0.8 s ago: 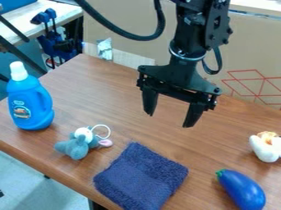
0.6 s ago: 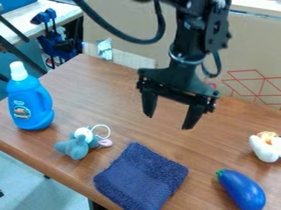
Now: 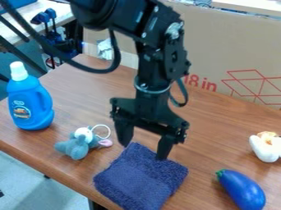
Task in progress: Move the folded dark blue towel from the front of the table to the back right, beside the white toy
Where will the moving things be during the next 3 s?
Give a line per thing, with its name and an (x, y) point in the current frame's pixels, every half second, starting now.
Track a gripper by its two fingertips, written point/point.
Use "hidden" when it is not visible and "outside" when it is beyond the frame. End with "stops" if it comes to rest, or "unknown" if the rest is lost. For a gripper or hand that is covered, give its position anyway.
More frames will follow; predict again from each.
folded dark blue towel: (140, 178) (144, 175) (164, 160) (188, 141) (214, 119) (211, 122) (207, 126)
black robot gripper: (125, 146)/(160, 160) (130, 166)/(162, 178) (152, 153)/(181, 165) (176, 135)/(203, 146) (202, 114)/(228, 123) (194, 109)/(224, 118) (187, 104)/(220, 114)

